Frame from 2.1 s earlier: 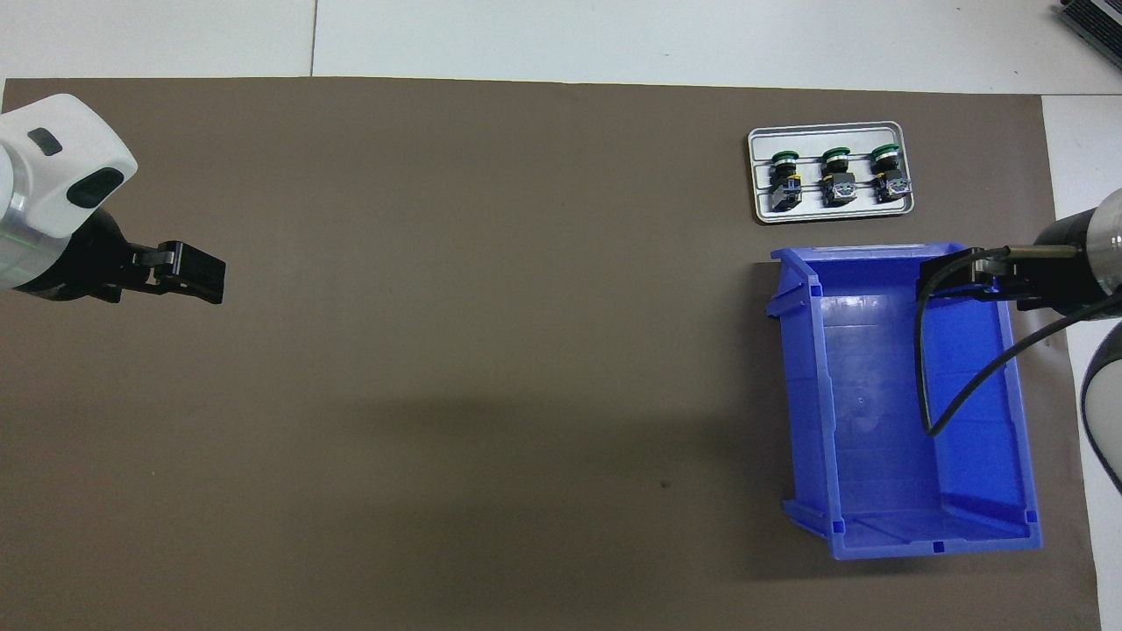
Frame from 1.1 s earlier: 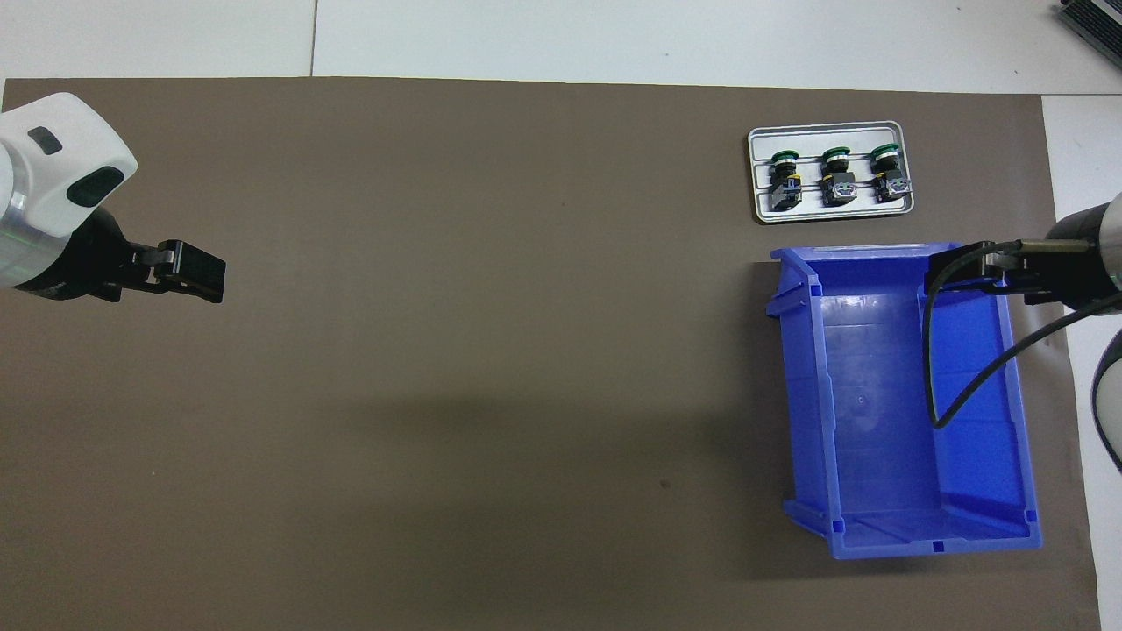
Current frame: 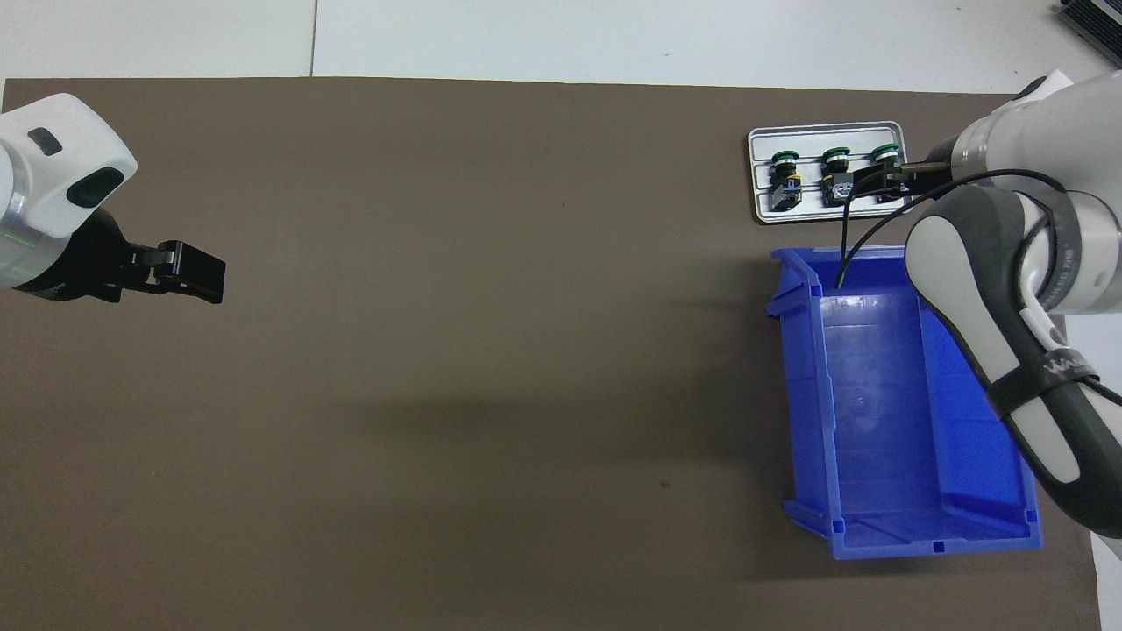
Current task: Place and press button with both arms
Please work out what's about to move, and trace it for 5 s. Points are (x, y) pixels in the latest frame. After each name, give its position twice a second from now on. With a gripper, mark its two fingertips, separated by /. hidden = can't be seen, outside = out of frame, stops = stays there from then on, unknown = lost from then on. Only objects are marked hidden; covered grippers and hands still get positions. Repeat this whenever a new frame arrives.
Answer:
green-capped push button: (838, 177) (838, 177) (838, 177) (838, 177) (838, 177) (838, 177) (840, 176) (819, 168) (727, 180) hidden hidden
robot's right gripper: (930, 189)/(861, 189) (904, 177)/(842, 176) (891, 162)/(833, 163) (862, 164)/(815, 166) (869, 164)/(823, 165) (862, 172)/(823, 173) (858, 165)/(832, 166) (866, 146)/(839, 139) (739, 178)/(719, 158) (588, 262)/(578, 235) (525, 313)/(521, 286)

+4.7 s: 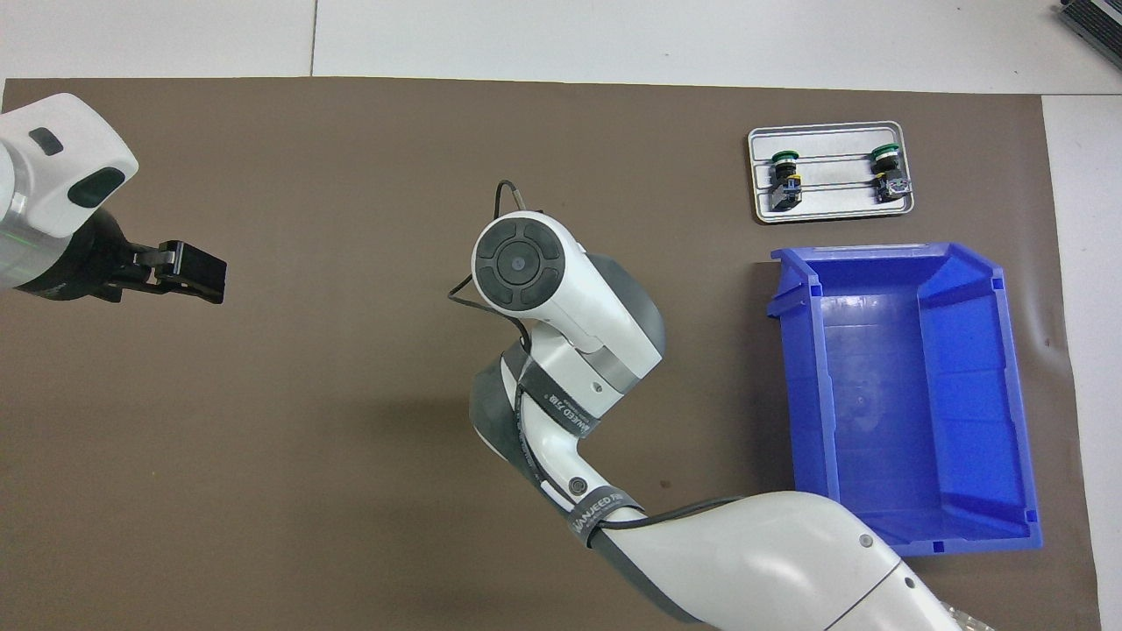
robot's left gripper: (219, 291)/(124, 291) (221, 307)/(135, 280) (211, 316)/(158, 251) (209, 348)/(191, 267) (270, 345)/(261, 263) (397, 324)/(386, 249) (475, 360)/(461, 293) (518, 370)/(500, 311) (524, 355)/(508, 297) (522, 352)/(510, 294) (523, 342)/(514, 300)
robot's right gripper: (557, 284)/(550, 257) (510, 327)/(507, 299) (512, 340)/(510, 313) (513, 350)/(511, 322) (512, 355)/(510, 294) (589, 346)/(581, 280) (667, 314)/(648, 247) (777, 289)/(738, 225) (897, 263)/(822, 231) (1008, 256)/(917, 247) (1060, 275)/(962, 268)

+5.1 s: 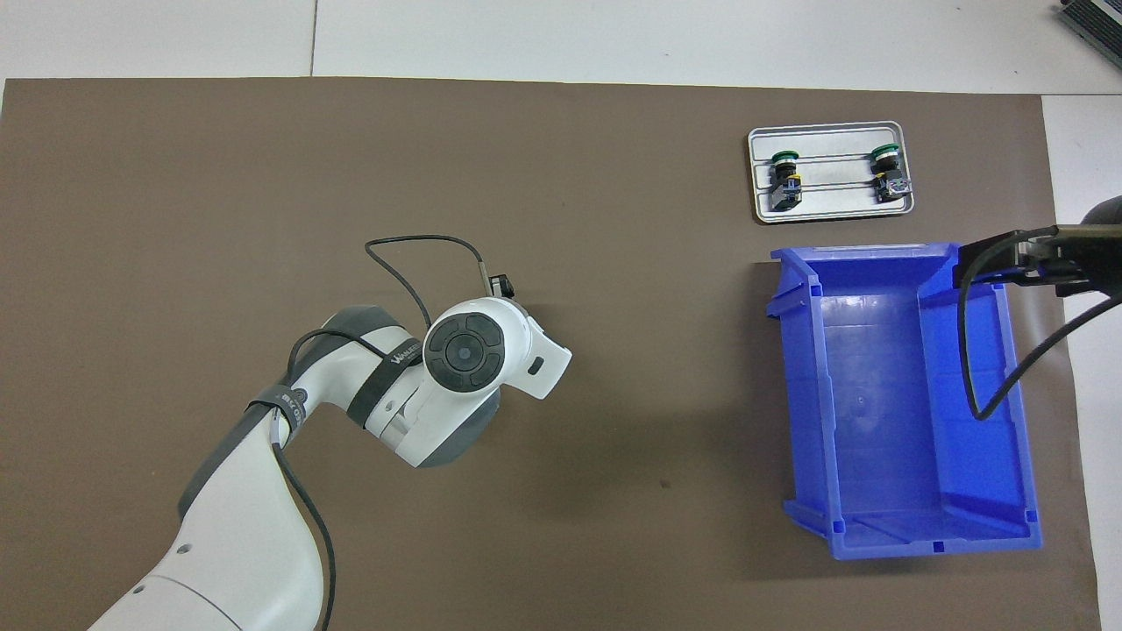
green-capped push button: hidden hidden hidden hidden hidden (389, 233) (380, 266) (370, 306) (373, 333) (380, 358) (411, 350)
robot's left gripper: (522, 337)/(515, 304) (519, 327)/(514, 306) (525, 315)/(518, 294) (514, 279)/(504, 258) (477, 251)/(465, 230) (414, 247)/(405, 225) (384, 268)/(376, 246) (380, 311)/(374, 289) (394, 353)/(389, 331) (398, 368)/(394, 345) (408, 398)/(404, 374)

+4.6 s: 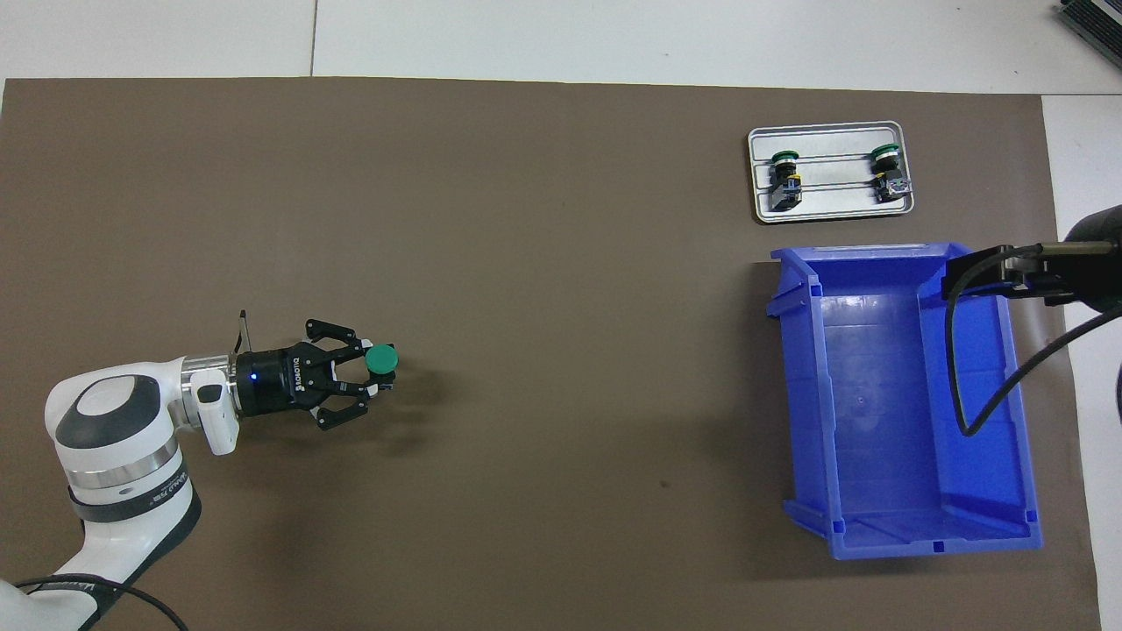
green-capped push button: (380, 361) (416, 349) (451, 337) (468, 343) (479, 350) (478, 359) stops
robot's left gripper: (398, 370)/(394, 347) (410, 401)/(407, 377) (472, 340)/(463, 316) (484, 339)/(475, 317) (496, 355)/(489, 333) (495, 363)/(488, 341) (493, 370)/(486, 348) (496, 386)/(486, 351) (497, 394)/(485, 350) (493, 401)/(477, 343) (489, 398)/(472, 340)

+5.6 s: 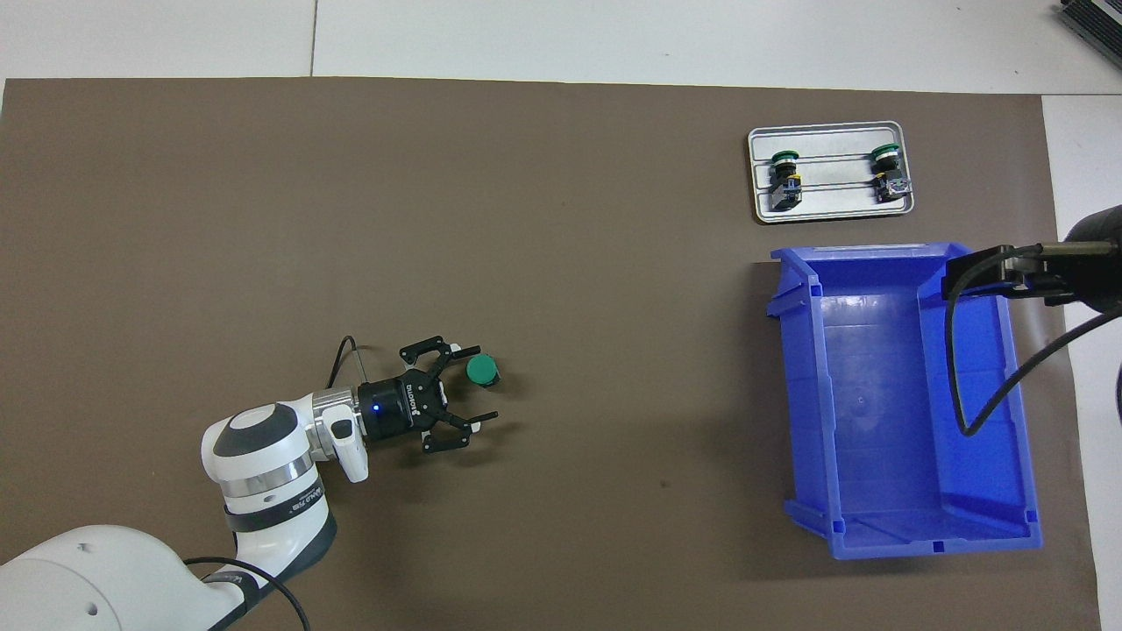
robot's left gripper: (496, 407)/(480, 348) (455, 376)/(433, 318) (390, 296)/(367, 238) (356, 231)/(334, 178) (361, 237)/(322, 187) (282, 286)/(212, 242) (211, 309)/(128, 283) (173, 310)/(72, 294) (247, 310)/(172, 300) (365, 335)/(364, 335) (460, 337)/(460, 337)

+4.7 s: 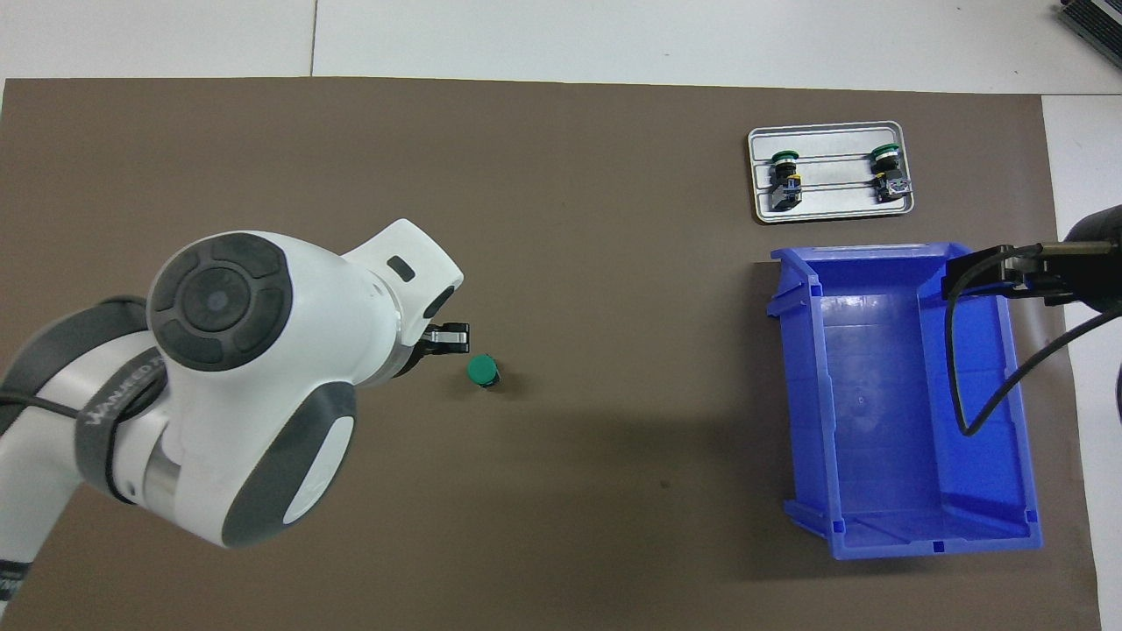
robot's left gripper: (428, 341)/(427, 341) (469, 339)/(468, 339) (472, 359)/(472, 359) (485, 360)/(484, 360) (485, 359)/(484, 359) (480, 351)/(480, 351) (357, 287)/(356, 287) (200, 279)/(169, 278) (222, 279)/(126, 274) (217, 279)/(118, 274) (212, 286)/(114, 283)
robot's right gripper: (1049, 294)/(951, 289) (1049, 294)/(951, 289) (1049, 294)/(951, 289) (1049, 294)/(951, 289) (1049, 294)/(951, 289) (1049, 294)/(951, 289) (1049, 294)/(951, 289) (1040, 294)/(942, 290) (922, 299)/(827, 293) (759, 339)/(670, 325) (599, 364)/(521, 344)

